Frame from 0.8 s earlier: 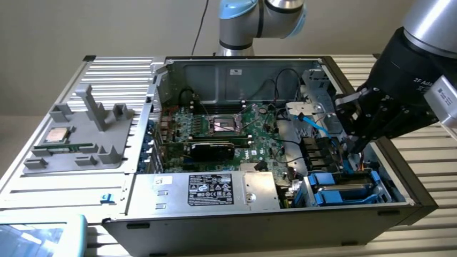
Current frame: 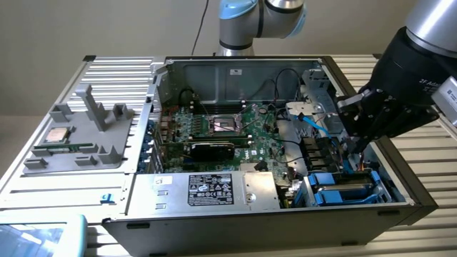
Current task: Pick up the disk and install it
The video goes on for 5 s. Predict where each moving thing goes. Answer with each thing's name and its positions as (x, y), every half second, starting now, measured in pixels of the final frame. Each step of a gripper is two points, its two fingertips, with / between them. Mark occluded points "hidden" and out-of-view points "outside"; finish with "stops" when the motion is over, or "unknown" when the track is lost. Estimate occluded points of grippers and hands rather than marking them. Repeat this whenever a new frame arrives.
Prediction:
gripper: (354, 146)/(355, 146) (354, 148)/(354, 148) (354, 151)/(354, 151) (356, 155)/(356, 155) (357, 162)/(357, 162) (353, 164)/(353, 164) (352, 167)/(352, 166) (352, 169)/(353, 169) stops

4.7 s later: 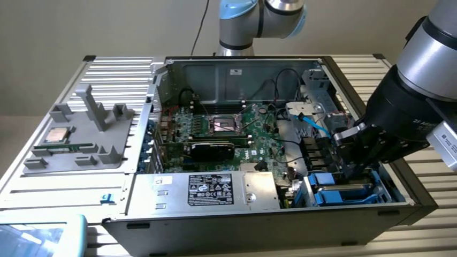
gripper: (350, 171)/(351, 171) (350, 171)/(350, 171) (354, 166)/(354, 166) (361, 165)/(362, 165) (363, 166)/(363, 166) (362, 169)/(363, 169) (361, 170)/(361, 170) (359, 171)/(360, 171) (359, 170)/(359, 170) (364, 164)/(364, 164) (366, 154)/(366, 154)

